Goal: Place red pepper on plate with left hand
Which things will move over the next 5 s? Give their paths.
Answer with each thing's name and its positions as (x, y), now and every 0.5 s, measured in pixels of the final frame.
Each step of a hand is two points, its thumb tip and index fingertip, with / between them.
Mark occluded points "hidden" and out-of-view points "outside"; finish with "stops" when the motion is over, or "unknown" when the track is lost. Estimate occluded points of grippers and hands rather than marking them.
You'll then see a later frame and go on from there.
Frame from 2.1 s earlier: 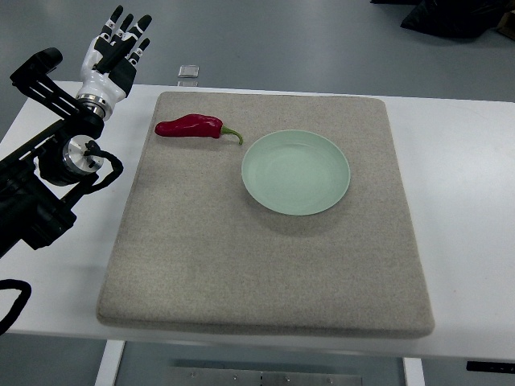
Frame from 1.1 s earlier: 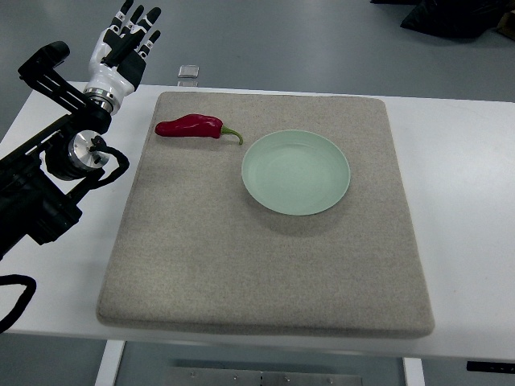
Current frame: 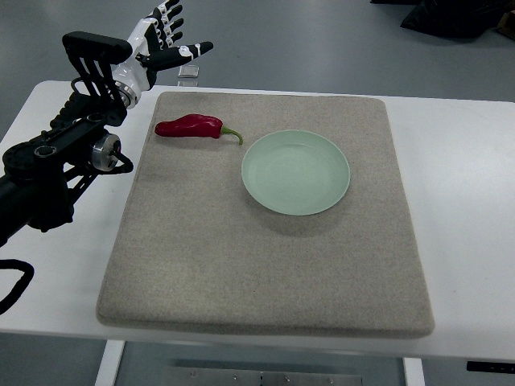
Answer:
black and white robot hand: (211, 45)/(178, 0) (232, 94)/(224, 24) (213, 116)/(221, 50) (197, 126)/(210, 65) (196, 133)/(211, 77) (195, 138)/(210, 91) (197, 140)/(211, 102) (206, 140)/(219, 107) (204, 138)/(216, 111) (204, 137)/(214, 114) (204, 136)/(214, 115)

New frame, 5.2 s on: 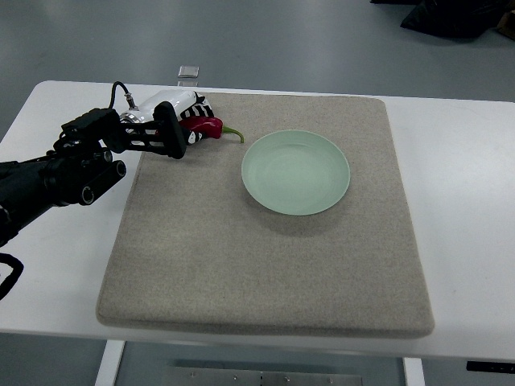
red pepper: (195, 127) (198, 104) (259, 88) (295, 126) (300, 148) (295, 155) (293, 159) (296, 152) (298, 147) stops
black and white robot hand: (204, 136)/(213, 116) (211, 113)/(215, 92) (268, 97)/(277, 75) (299, 137)/(313, 118) (304, 159)/(318, 140) (299, 165)/(314, 148) (297, 169)/(311, 152) (293, 172)/(318, 140) (282, 142)/(296, 96) (268, 93)/(255, 39) (226, 59)/(193, 16)

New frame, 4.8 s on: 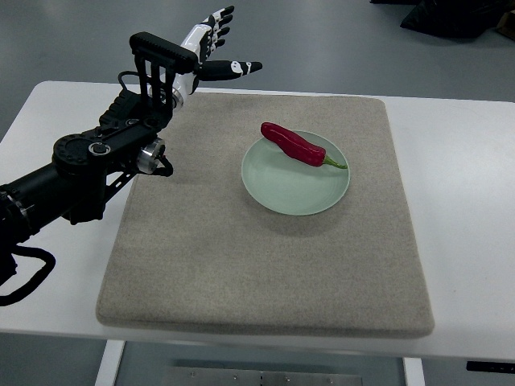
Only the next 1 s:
black and white robot hand: (261, 66)/(233, 8) (186, 51)/(145, 25) (148, 44)/(121, 45)

